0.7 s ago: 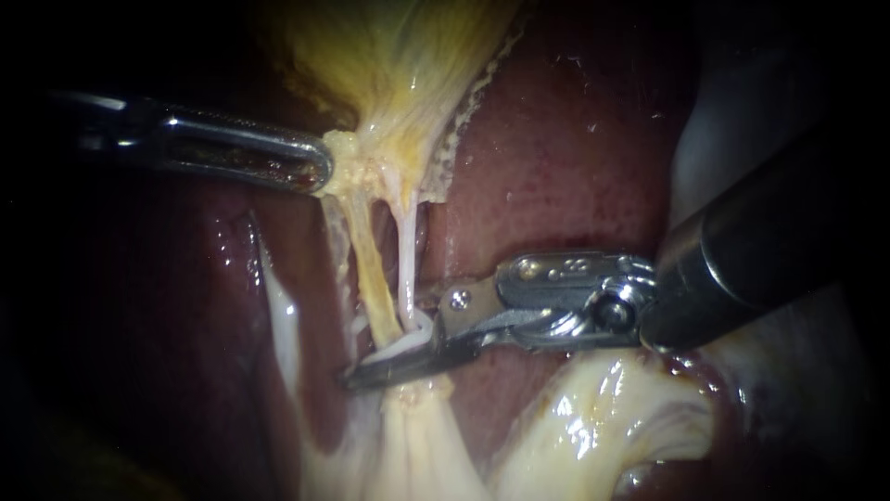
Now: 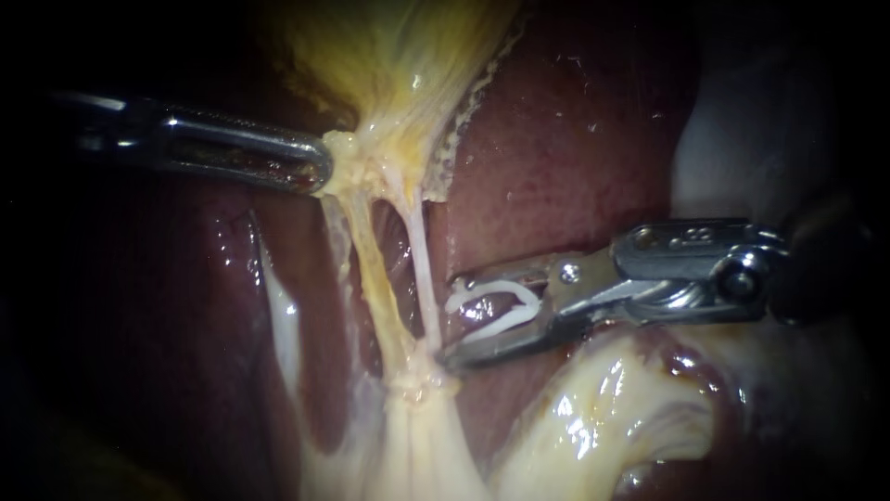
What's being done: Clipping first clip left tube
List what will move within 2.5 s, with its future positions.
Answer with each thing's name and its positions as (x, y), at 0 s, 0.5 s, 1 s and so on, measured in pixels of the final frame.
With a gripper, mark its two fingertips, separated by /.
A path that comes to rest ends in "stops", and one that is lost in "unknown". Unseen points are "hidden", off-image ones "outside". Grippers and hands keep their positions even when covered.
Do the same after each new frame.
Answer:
white surgical clip: (492, 312) (469, 317) (445, 321) (413, 321) (371, 354) (352, 359)
yellowish tube (cystic duct): (378, 284) (376, 284) (374, 284) (374, 284) (359, 285) (358, 285)
right gripper: (452, 284)/(439, 360) (430, 291)/(417, 367) (407, 298)/(394, 374) (370, 308)/(359, 370) (331, 337)/(322, 406) (313, 350)/(304, 395)

